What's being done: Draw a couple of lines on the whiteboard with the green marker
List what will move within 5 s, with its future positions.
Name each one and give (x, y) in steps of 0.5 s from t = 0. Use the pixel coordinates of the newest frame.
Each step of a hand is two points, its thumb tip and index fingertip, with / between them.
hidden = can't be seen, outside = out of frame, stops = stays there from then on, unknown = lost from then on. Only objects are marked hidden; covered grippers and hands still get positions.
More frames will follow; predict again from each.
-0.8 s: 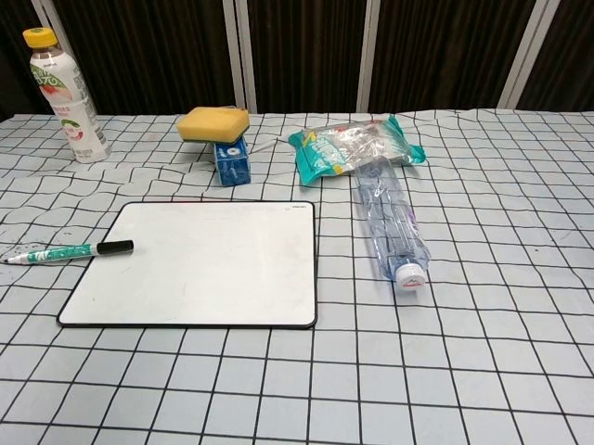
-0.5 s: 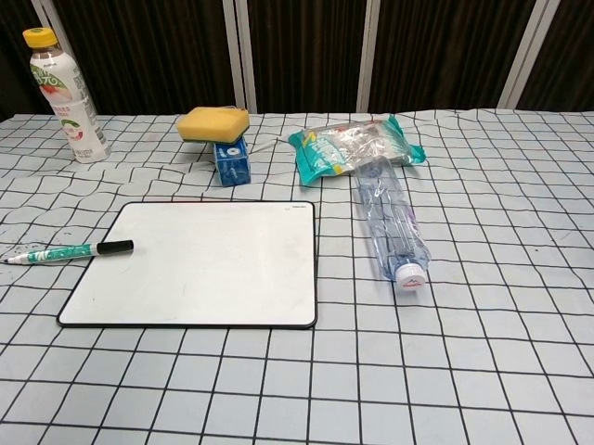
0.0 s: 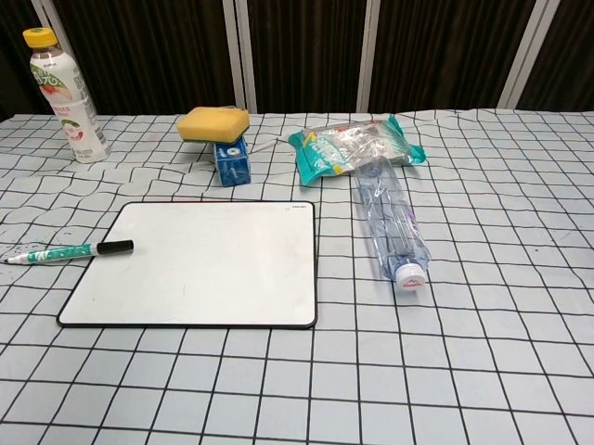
green marker with black cap: (70, 252) (70, 252) (70, 252) (70, 252) (69, 254) (112, 210) (192, 194) (245, 192) (246, 203) (219, 183) (206, 163)
left robot hand: outside outside outside (68, 260)/(73, 241) (75, 263)/(79, 247) (115, 220)/(115, 201) (195, 205)/(191, 185) (248, 203)/(243, 183) (250, 213)/(245, 194) (221, 193)/(217, 175) (209, 174)/(204, 155)

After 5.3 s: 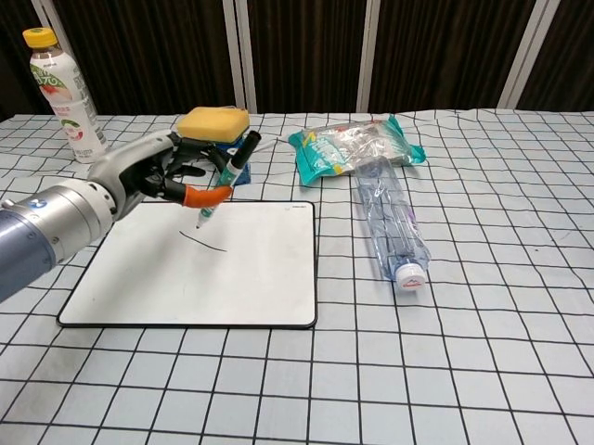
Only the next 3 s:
green marker with black cap: (226, 180) (265, 205) (258, 215) (203, 232) (173, 168) (110, 188) (80, 227)
left robot hand: (230, 190)/(225, 171) (268, 217)/(263, 197) (261, 225)/(257, 206) (206, 240)/(204, 222) (176, 179)/(172, 159) (113, 198)/(114, 179) (73, 241)/(84, 204)

